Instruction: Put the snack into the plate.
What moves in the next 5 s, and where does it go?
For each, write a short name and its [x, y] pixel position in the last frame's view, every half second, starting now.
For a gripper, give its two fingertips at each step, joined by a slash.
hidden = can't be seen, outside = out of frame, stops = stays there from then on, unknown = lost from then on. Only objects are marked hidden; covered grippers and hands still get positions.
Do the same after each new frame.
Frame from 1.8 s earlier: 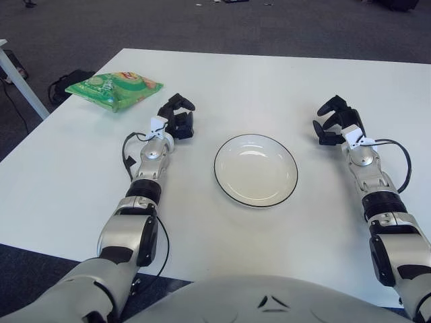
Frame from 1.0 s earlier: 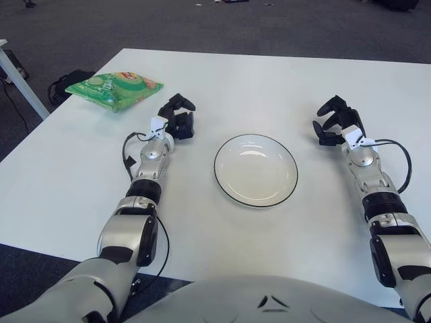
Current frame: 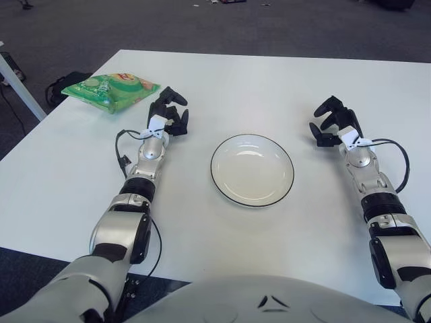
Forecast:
green bag of chips: [111, 92] [107, 91] [104, 90] [104, 90] [104, 90] [104, 90] [104, 90] [105, 90] [107, 90] [116, 90] [145, 93]
left gripper: [187, 110]/[187, 104] [176, 109]/[172, 100] [165, 103]/[157, 90] [153, 89]/[140, 70] [138, 71]/[118, 48] [127, 70]/[101, 41] [124, 77]/[101, 53] [121, 99]/[104, 72] [122, 111]/[107, 82] [128, 109]/[114, 85] [145, 106]/[145, 86]
right gripper: [310, 123]/[315, 116] [310, 123]/[314, 115] [309, 123]/[313, 115] [308, 124]/[313, 115] [307, 124]/[313, 116] [305, 125]/[312, 115] [304, 126]/[310, 116] [303, 128]/[310, 117] [302, 130]/[308, 119] stops

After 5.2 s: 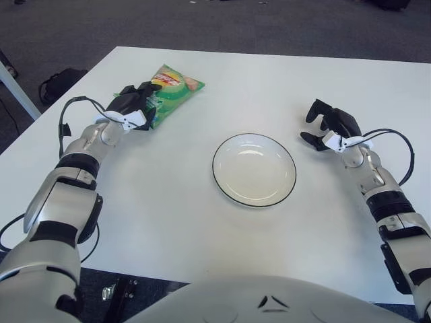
green bag of chips: [160, 96] [182, 100] [184, 102] [182, 102] [181, 100] [181, 100] [181, 100] [181, 100] [181, 100] [180, 101] [177, 101]
left gripper: [154, 109]/[161, 87] [164, 124]/[182, 102] [166, 135]/[185, 112] [167, 135]/[182, 110] [171, 118]/[180, 82] [169, 102]/[174, 56] [180, 86]/[169, 44] [193, 84]/[173, 50] [202, 89]/[181, 60] [201, 102]/[183, 68] [197, 110]/[175, 76]

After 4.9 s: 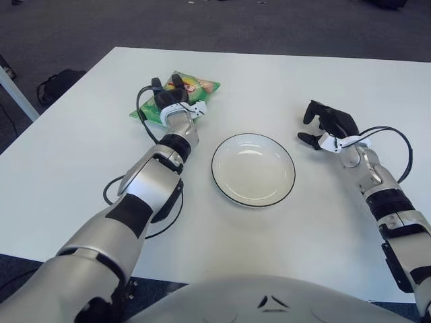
green bag of chips: [177, 102] [175, 101] [174, 100] [174, 99] [175, 99] [175, 98] [176, 98] [173, 96] [168, 92] [180, 92] [197, 92]
left gripper: [197, 110]/[175, 76] [196, 110]/[175, 77] [195, 110]/[174, 77] [191, 109]/[176, 78] [188, 108]/[177, 79] [185, 108]/[178, 80] [187, 108]/[181, 81] [181, 102]/[178, 76] [192, 81]/[190, 65] [206, 81]/[207, 66] [220, 87]/[224, 69]

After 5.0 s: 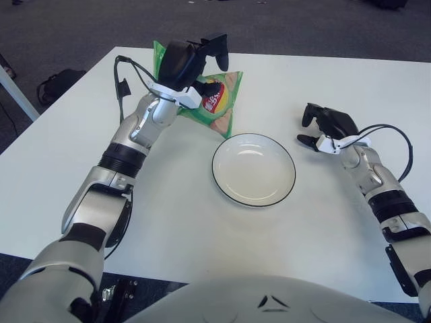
green bag of chips: [197, 92] [189, 100] [186, 106] [186, 116] [186, 120] [186, 120] [186, 120] [188, 119] [190, 119] [193, 119] [199, 117]
left gripper: [220, 87]/[224, 69] [218, 93]/[224, 78] [218, 95]/[223, 79] [221, 93]/[226, 77] [223, 90]/[229, 74] [218, 94]/[221, 77] [200, 102]/[207, 81] [193, 110]/[200, 85] [195, 118]/[198, 89] [198, 126]/[196, 93] [203, 125]/[200, 93]

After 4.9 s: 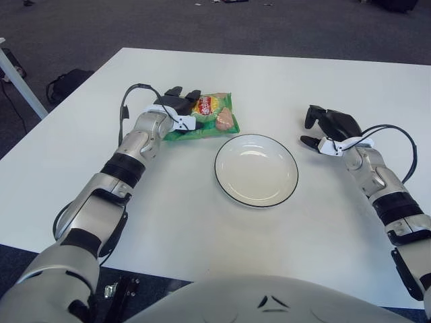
green bag of chips: [198, 117] [201, 116] [200, 114] [195, 112] [199, 107] [215, 96] [234, 100] [254, 121] [260, 143] [257, 156] [255, 162]
left gripper: [202, 125]/[199, 93] [205, 127]/[203, 94] [202, 122]/[199, 94] [193, 117]/[195, 91] [193, 110]/[198, 83] [206, 103]/[212, 66] [221, 107]/[230, 66] [235, 125]/[251, 86] [242, 143]/[263, 110] [241, 158]/[265, 129] [239, 170]/[264, 141]

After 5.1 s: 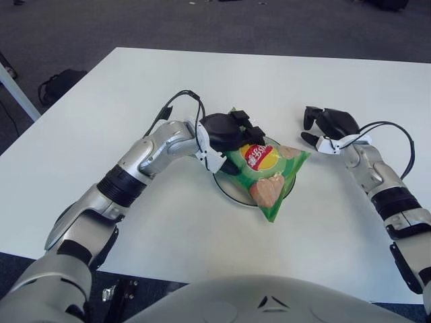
left gripper: [239, 172]/[263, 143] [238, 176]/[267, 145] [242, 170]/[285, 132] [234, 149]/[275, 95] [222, 127]/[255, 63] [200, 94]/[205, 40] [178, 75]/[173, 64] [173, 96]/[176, 90] [171, 105]/[177, 101] stops
right gripper: [302, 134]/[307, 129] [301, 134]/[306, 129] [301, 134]/[306, 129] [300, 133]/[305, 129] [300, 133]/[305, 129] [300, 133]/[306, 128] [301, 132]/[307, 126] [305, 127]/[312, 121] [309, 125]/[316, 118] [311, 124]/[318, 117] [314, 122]/[321, 116]

